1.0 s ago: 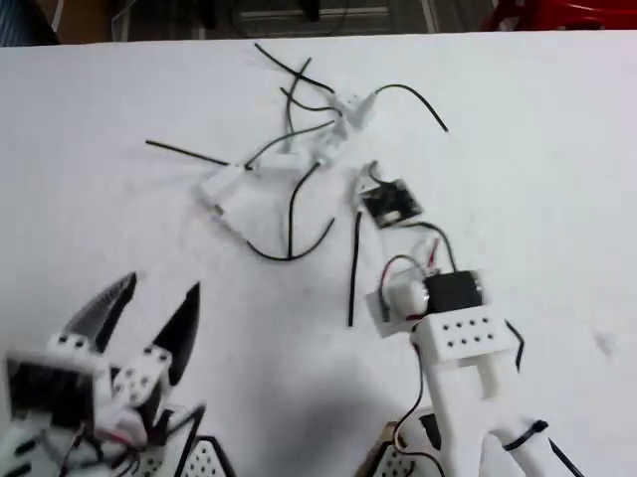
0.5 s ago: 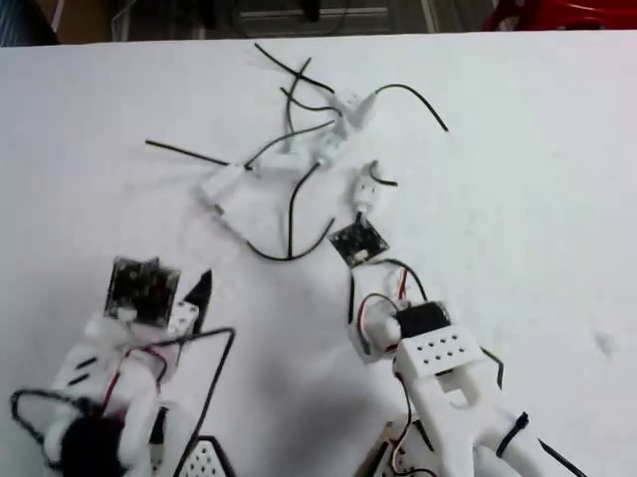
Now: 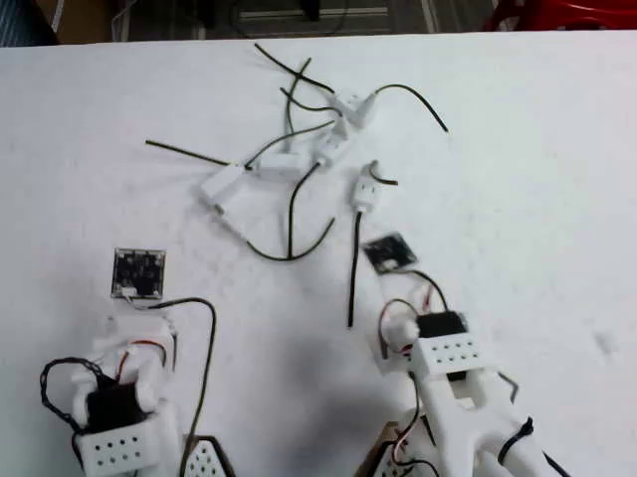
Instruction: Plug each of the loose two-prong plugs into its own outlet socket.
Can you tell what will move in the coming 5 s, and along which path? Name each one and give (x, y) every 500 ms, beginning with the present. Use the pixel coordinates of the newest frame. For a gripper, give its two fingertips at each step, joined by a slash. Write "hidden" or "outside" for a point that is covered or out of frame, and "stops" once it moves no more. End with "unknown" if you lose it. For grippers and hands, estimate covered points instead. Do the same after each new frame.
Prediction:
left gripper: (140, 309)/(169, 313) (144, 324)/(167, 327) (143, 328)/(164, 325) stops

